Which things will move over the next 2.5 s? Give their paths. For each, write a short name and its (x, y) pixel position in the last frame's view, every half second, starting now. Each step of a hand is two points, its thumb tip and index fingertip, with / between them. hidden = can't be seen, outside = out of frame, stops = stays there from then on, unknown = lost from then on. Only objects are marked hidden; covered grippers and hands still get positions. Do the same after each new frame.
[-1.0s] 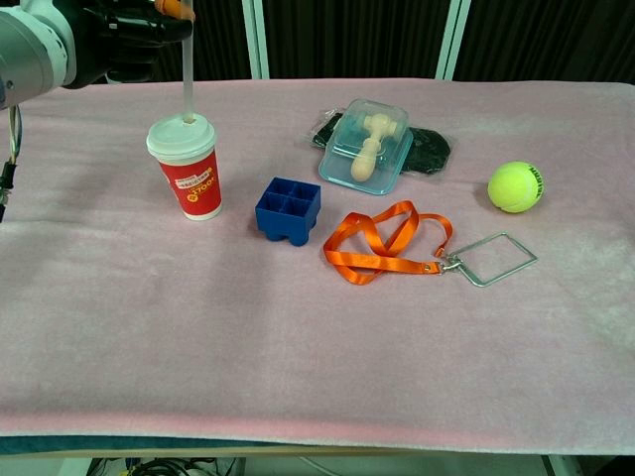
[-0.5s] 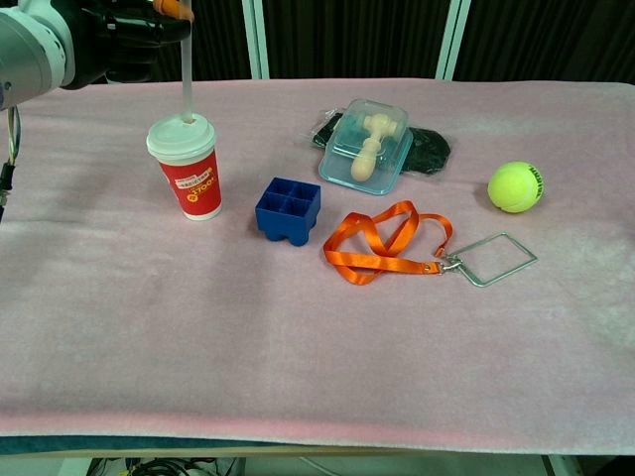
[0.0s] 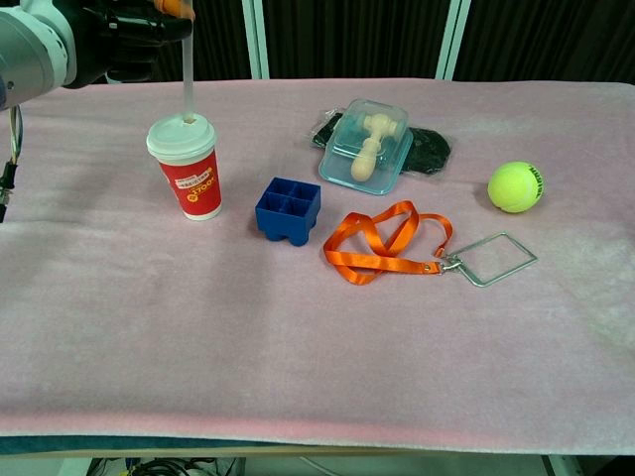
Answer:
translucent plastic straw: (188, 42) (189, 46) (192, 54) (192, 119) (192, 135) (192, 135)
black five-fingered robot hand: (192, 16)/(189, 28) (193, 21)/(190, 33) (192, 22)/(191, 35) (193, 19)/(191, 35) (172, 4)/(175, 18) (65, 67)/(77, 94)

